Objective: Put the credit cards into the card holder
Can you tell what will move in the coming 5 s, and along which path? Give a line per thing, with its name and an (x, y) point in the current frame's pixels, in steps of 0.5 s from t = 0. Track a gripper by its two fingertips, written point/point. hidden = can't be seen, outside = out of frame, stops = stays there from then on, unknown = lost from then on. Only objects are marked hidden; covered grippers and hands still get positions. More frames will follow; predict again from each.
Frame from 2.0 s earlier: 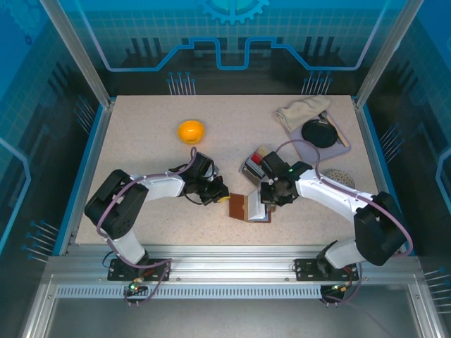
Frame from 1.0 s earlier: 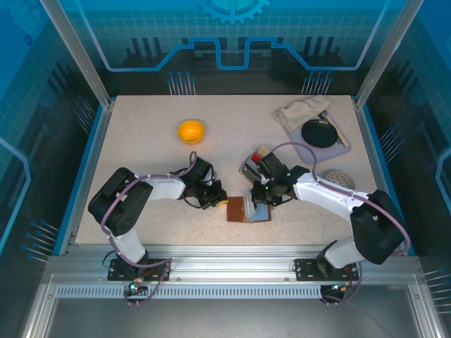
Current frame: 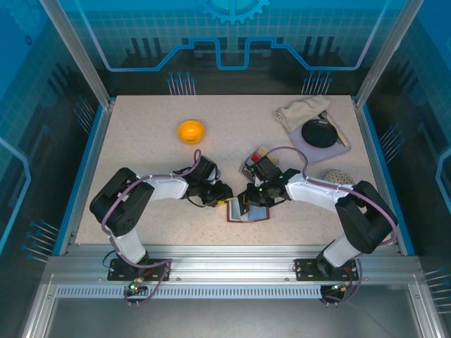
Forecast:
black credit card: (243, 204) (261, 201) (268, 204) (261, 203) (252, 200) (249, 201) (248, 202) (250, 199) (248, 203) (246, 206) (245, 208)
robot's right gripper: (247, 202)/(248, 202) (264, 198)/(264, 198) (270, 200)/(271, 201) (267, 202)/(267, 202) (251, 201)/(252, 201) (250, 202)/(250, 202) (250, 201)/(251, 201) (252, 200)/(252, 200) (253, 204)/(253, 204) (252, 206)/(252, 206) (249, 209)/(250, 209)

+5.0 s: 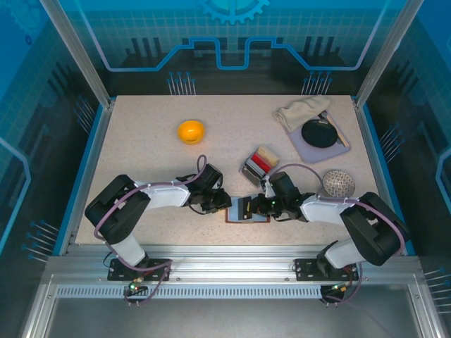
clear box of cards: (259, 166) (259, 166) (259, 166) (259, 166) (259, 166) (259, 166) (259, 166) (257, 168) (254, 172) stops
gold credit card: (266, 157) (266, 157) (266, 157) (266, 157) (266, 157) (266, 157) hidden hidden (259, 168) stops
gold credit card: (267, 156) (267, 156) (267, 156) (267, 156) (267, 156) (267, 156) hidden hidden (261, 167) stops
robot's left gripper: (226, 208)/(230, 206) (226, 208)/(230, 206) (226, 208)/(230, 206) (226, 208)/(231, 206) (226, 208)/(231, 206) (226, 208)/(230, 206) (225, 208)/(232, 205) (222, 195)/(233, 191) (230, 174)/(241, 168) (232, 175)/(243, 168) (232, 176)/(238, 172)
robot's right gripper: (249, 209)/(249, 209) (243, 209)/(247, 210) (245, 211)/(247, 212) (242, 211)/(245, 212) (242, 210)/(245, 211) (240, 207)/(246, 207) (259, 159)/(270, 158) (266, 149)/(281, 148) (256, 154)/(268, 158) (261, 157)/(273, 160) (263, 158)/(276, 157)

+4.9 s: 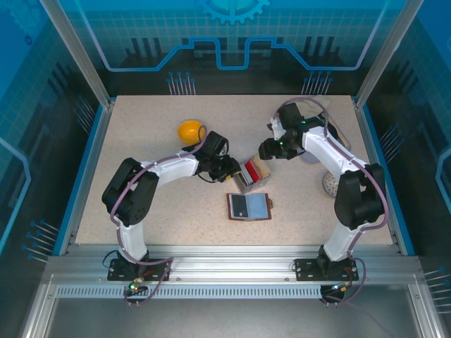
gold credit card: (259, 168) (259, 168) (261, 168) (262, 167) (263, 166) (263, 164) (263, 161) (262, 158) (257, 147) (254, 138) (253, 137)
gold credit card: (261, 167) (261, 167) (261, 167) (263, 166) (264, 165) (264, 164) (263, 161) (263, 158) (258, 146) (254, 137) (254, 136)
robot's left gripper: (232, 176)/(238, 172) (232, 178)/(238, 174) (233, 177)/(239, 173) (233, 177)/(239, 173) (234, 176)/(239, 173) (234, 176)/(240, 172) (234, 176)/(240, 172) (230, 172)/(240, 165) (242, 148)/(249, 135) (252, 137)/(252, 135) (253, 135)/(253, 134)
robot's right gripper: (263, 156)/(275, 156) (261, 159)/(274, 157) (258, 166)/(271, 160) (262, 166)/(273, 160) (263, 163)/(272, 159) (265, 162)/(268, 160) (265, 157)/(265, 157) (265, 153)/(265, 153) (261, 139)/(261, 139) (258, 137)/(259, 138) (254, 139)/(257, 143)

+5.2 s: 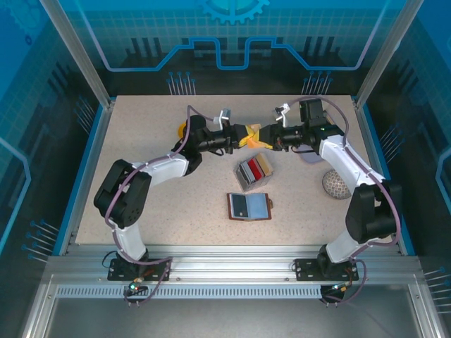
gold credit card: (253, 137) (253, 137) (249, 141) (246, 148) (242, 155) (239, 162) (239, 162) (240, 158) (242, 155) (246, 153) (249, 150)
gold credit card: (254, 136) (257, 135) (264, 135) (264, 144) (263, 154) (263, 163) stops
robot's left gripper: (253, 134)/(254, 133) (253, 135)/(253, 132) (247, 139)/(247, 138) (236, 152)/(237, 152) (234, 159)/(234, 159) (234, 160)/(234, 160) (234, 160)/(234, 159) (234, 159)/(235, 159) (240, 153)/(240, 153) (246, 150)/(246, 150) (246, 151)/(247, 148)
robot's right gripper: (254, 139)/(256, 142) (258, 138)/(259, 140) (265, 138)/(266, 139) (268, 151)/(269, 151) (264, 161)/(265, 160) (264, 163)/(266, 163) (263, 167)/(265, 166) (261, 166)/(267, 164) (255, 154)/(264, 156) (250, 152)/(252, 153) (256, 150)/(256, 150)

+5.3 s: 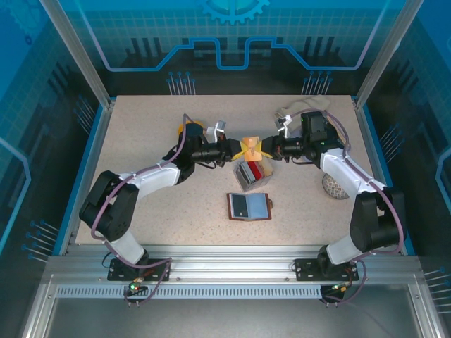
gold credit card: (252, 149) (250, 178) (246, 203) (243, 207) (245, 208) (247, 207) (246, 206) (248, 206) stops
robot's left gripper: (247, 149)/(247, 149) (245, 173)/(245, 173) (240, 206)/(240, 206) (240, 206)/(240, 206) (240, 208)/(241, 208) (243, 206)/(243, 206) (243, 205)/(243, 205) (244, 205)/(244, 205) (240, 208)/(242, 207) (247, 206)/(247, 206) (241, 205)/(244, 204)
robot's right gripper: (256, 149)/(257, 150) (262, 176)/(265, 177) (259, 197)/(274, 195) (261, 204)/(277, 203) (265, 205)/(273, 204) (265, 204)/(272, 204) (266, 204)/(271, 204) (264, 204)/(269, 205) stops

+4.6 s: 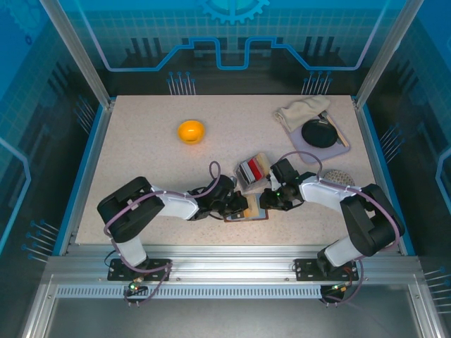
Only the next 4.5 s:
robot's left gripper: (247, 206)/(247, 206) (240, 205)/(244, 204) (242, 206)/(246, 206) (246, 206)/(251, 205) (245, 203)/(250, 202) (243, 206)/(249, 205) (246, 206)/(251, 205) (227, 186)/(236, 182) (216, 184)/(225, 177) (212, 188)/(221, 179)
robot's right gripper: (262, 206)/(268, 206) (262, 206)/(268, 206) (262, 206)/(268, 206) (262, 206)/(268, 206) (262, 206)/(269, 206) (262, 206)/(269, 206) (263, 206)/(271, 207) (265, 180)/(276, 179) (242, 175)/(250, 170) (242, 176)/(250, 169)

